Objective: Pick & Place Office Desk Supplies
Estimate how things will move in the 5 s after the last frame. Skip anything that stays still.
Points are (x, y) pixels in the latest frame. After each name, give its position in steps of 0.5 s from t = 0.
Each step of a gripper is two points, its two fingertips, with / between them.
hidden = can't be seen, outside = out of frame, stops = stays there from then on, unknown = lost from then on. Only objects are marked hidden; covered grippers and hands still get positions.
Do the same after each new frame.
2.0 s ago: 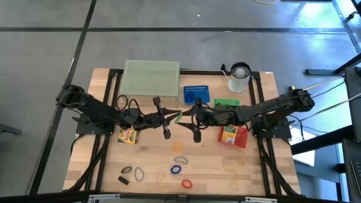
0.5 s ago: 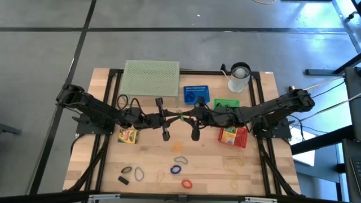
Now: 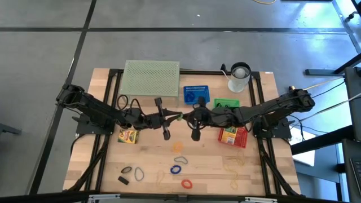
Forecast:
green hair tie: (180, 117) (180, 117) (181, 117) (182, 116) (183, 115) (183, 114) (184, 112) (193, 90) hidden hidden hidden
robot's left gripper: (182, 113)/(182, 114) (182, 113)/(182, 113) (183, 113)/(183, 114) (184, 111)/(184, 112) (185, 112)/(185, 113) (185, 111)/(185, 112) (177, 103)/(180, 109) (174, 107)/(177, 114) (173, 113)/(176, 120) (174, 120)/(176, 127) (174, 135)/(173, 142)
robot's right gripper: (180, 116)/(180, 116) (180, 122)/(181, 116) (179, 124)/(180, 113) (178, 123)/(180, 112) (178, 120)/(180, 112) (179, 117)/(180, 115) (181, 114)/(181, 112) (191, 93)/(192, 92) (193, 93)/(194, 92) (192, 97)/(195, 93) (190, 100)/(195, 95)

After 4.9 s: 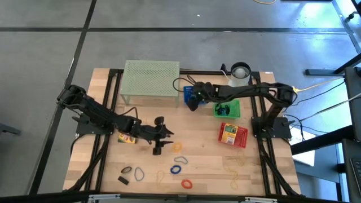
yellow-orange hair tie: (177, 147) (177, 146) (177, 145) (178, 145) (178, 137) (180, 120) (179, 125) (177, 133) (178, 130) stops
robot's left gripper: (174, 135)/(173, 142) (174, 141)/(173, 148) (179, 150)/(176, 156) (175, 144)/(173, 148) (177, 139)/(177, 140) (180, 121)/(180, 121) (175, 129)/(175, 130) (174, 137)/(174, 138) (175, 133)/(175, 133) (175, 133)/(175, 134) (175, 124)/(175, 130)
robot's right gripper: (189, 99)/(195, 93) (188, 114)/(191, 108) (188, 120)/(190, 113) (188, 120)/(191, 113) (187, 119)/(190, 113) (182, 111)/(186, 105) (176, 125)/(176, 116) (176, 137)/(174, 127) (176, 139)/(174, 129) (175, 134)/(175, 133) (178, 125)/(178, 124)

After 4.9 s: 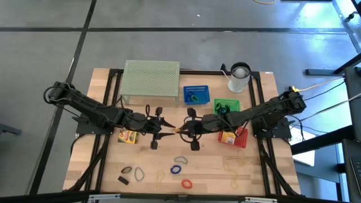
yellow-orange hair tie: (177, 130) hidden hidden hidden hidden hidden hidden hidden hidden (201, 99) (201, 99)
black hair band: (126, 170) (126, 170) (126, 170) (126, 170) (126, 170) hidden hidden hidden hidden (173, 136) (179, 135)
robot's left gripper: (176, 128)/(175, 133) (173, 119)/(174, 126) (171, 120)/(172, 127) (152, 130)/(153, 136) (131, 149)/(131, 157) (128, 162)/(126, 169) (128, 162)/(127, 166) (145, 160)/(145, 160) (164, 144)/(164, 144) (175, 134)/(175, 134) (181, 131)/(181, 131)
robot's right gripper: (176, 131)/(176, 130) (193, 100)/(194, 99) (195, 94)/(197, 92) (194, 95)/(199, 90) (191, 106)/(195, 101) (190, 112)/(193, 107) (190, 112)/(193, 106) (188, 112)/(191, 107) (180, 126)/(181, 119) (176, 140)/(173, 132) (176, 144)/(173, 135)

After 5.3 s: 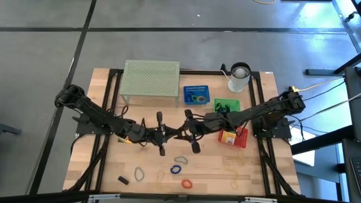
black hair band: (179, 134) (180, 134) (180, 133) hidden hidden hidden hidden hidden (224, 107) stops
robot's left gripper: (181, 131)/(181, 131) (181, 131)/(181, 132) (177, 127)/(177, 133) (176, 126)/(177, 132) (176, 128)/(177, 134) (177, 133)/(177, 139) (173, 146)/(172, 152) (172, 150)/(170, 157) (169, 151)/(167, 158) stops
robot's right gripper: (174, 138)/(173, 133) (174, 136)/(174, 136) (181, 127)/(181, 126) (216, 107)/(216, 107) (226, 105)/(226, 105) (224, 105)/(227, 103) (219, 106)/(226, 101) (199, 117)/(205, 110) (190, 150)/(189, 139) (188, 161)/(186, 151) (182, 166)/(179, 156)

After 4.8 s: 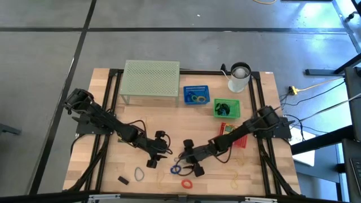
light blue hair tie: (181, 160) (181, 158) (180, 155) (184, 142) (184, 123) hidden hidden hidden hidden hidden hidden
robot's left gripper: (169, 151)/(167, 158) (168, 151)/(166, 157) (168, 151)/(166, 157) (169, 150)/(167, 156) (177, 138)/(176, 144) (177, 131)/(176, 137) (176, 132)/(175, 138) (176, 132)/(175, 138) (176, 132)/(176, 138) (176, 132)/(175, 138) (173, 139)/(171, 146)
robot's right gripper: (183, 167)/(180, 158) (183, 162)/(180, 152) (182, 159)/(181, 154) (185, 145)/(185, 145) (186, 120)/(186, 120) (185, 118)/(185, 117) (200, 108)/(200, 108) (221, 106)/(221, 106) (224, 106)/(226, 105) (220, 110)/(226, 106) (204, 125)/(207, 120)

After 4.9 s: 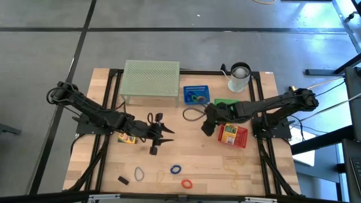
dark blue hair tie: (175, 169) (175, 169) (175, 169) (176, 169) (176, 170) (177, 166) (180, 153) (183, 135) stops
robot's left gripper: (174, 134)/(174, 141) (175, 149)/(172, 158) (178, 157)/(175, 165) (180, 160)/(175, 167) (179, 165)/(174, 172) (178, 160)/(177, 164) (183, 154)/(183, 154) (182, 132)/(182, 133) stops
robot's right gripper: (204, 123)/(208, 118) (204, 127)/(207, 122) (204, 125)/(207, 120) (202, 121)/(207, 117) (201, 121)/(205, 118) (201, 122)/(205, 119) (199, 124)/(204, 120) (189, 130)/(192, 124) (182, 141)/(183, 133) (179, 143)/(180, 136) (179, 142)/(180, 136)

